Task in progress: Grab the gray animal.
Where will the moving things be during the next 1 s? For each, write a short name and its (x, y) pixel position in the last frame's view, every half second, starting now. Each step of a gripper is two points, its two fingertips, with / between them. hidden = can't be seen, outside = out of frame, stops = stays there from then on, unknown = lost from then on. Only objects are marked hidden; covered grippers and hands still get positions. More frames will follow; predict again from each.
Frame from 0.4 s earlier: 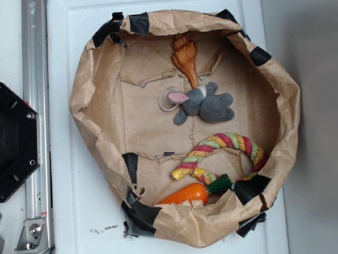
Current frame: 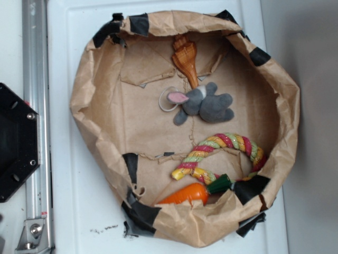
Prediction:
robot's right gripper: outside (136, 62)/(127, 134) (204, 73)/(188, 122)

